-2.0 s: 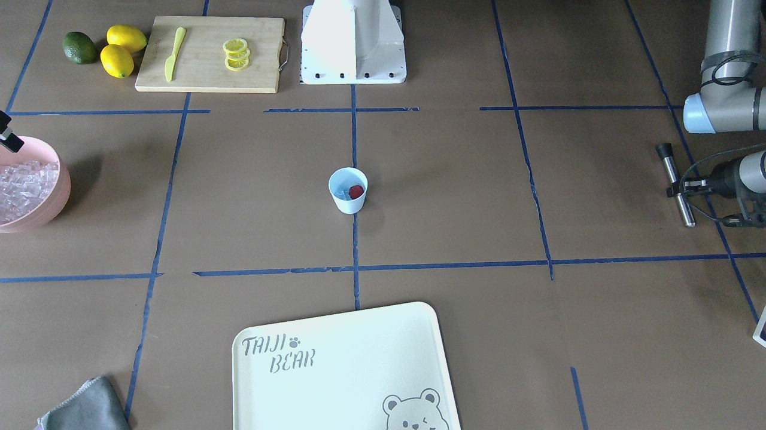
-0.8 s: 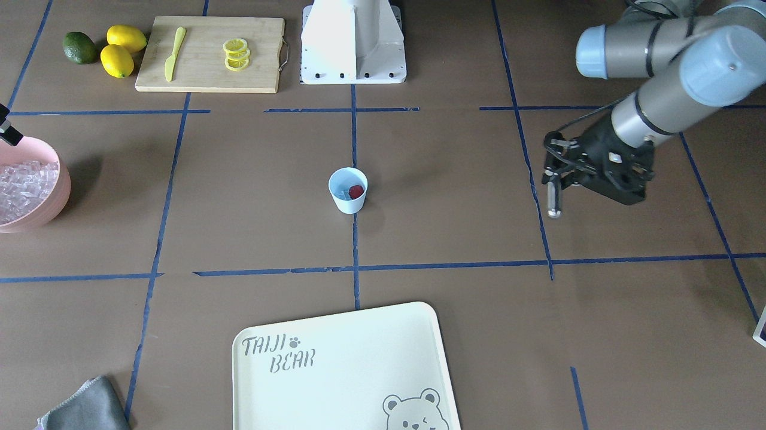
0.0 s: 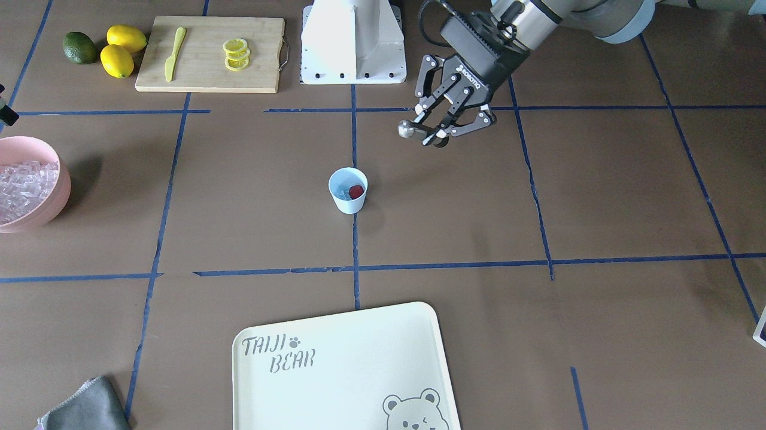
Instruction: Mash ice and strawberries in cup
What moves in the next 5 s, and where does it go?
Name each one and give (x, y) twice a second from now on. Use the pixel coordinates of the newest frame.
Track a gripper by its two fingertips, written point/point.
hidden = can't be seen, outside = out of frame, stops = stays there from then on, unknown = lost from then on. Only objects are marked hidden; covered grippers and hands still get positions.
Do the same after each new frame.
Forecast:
steel muddler with black tip: (423, 134) (391, 138) (359, 142) (342, 147) (340, 151) (339, 155) (366, 168) (405, 185) (485, 202) (614, 220) (654, 208)
robot's left gripper: (397, 137)/(387, 124) (347, 126)/(335, 116) (342, 144)/(331, 136) (339, 156)/(328, 149) (338, 157)/(328, 150) (338, 156)/(328, 148) (331, 140)/(320, 131) (362, 167)/(351, 157) (505, 223)/(491, 216) (635, 233)/(619, 230) (683, 195)/(669, 194)
robot's right gripper: (28, 116)/outside (18, 111)/outside (17, 111)/outside (16, 111)/outside (16, 111)/outside (16, 111)/outside (15, 110)/outside (12, 107)/outside (7, 102)/outside outside outside

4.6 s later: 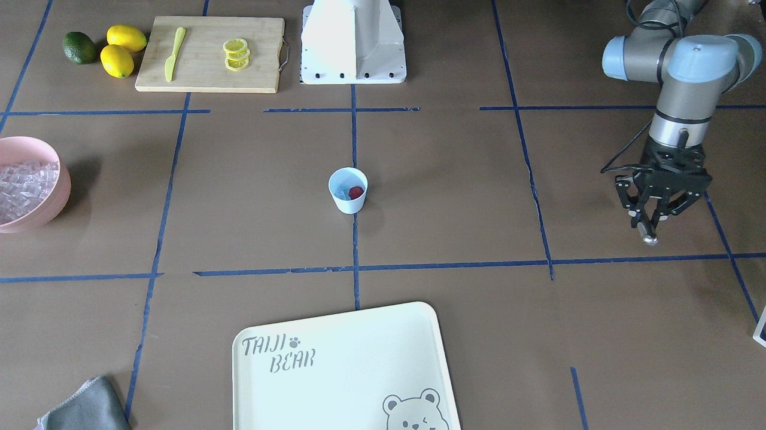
steel muddler with black tip: (643, 223) (657, 204) (672, 184) (686, 165) (681, 166) (674, 170) stops
robot's left gripper: (651, 228)/(636, 225) (687, 187)/(673, 187) (693, 174)/(680, 175) (696, 172)/(683, 174) (691, 171)/(674, 173) (700, 168)/(656, 172) (731, 134)/(683, 136) outside/(765, 109) outside outside outside

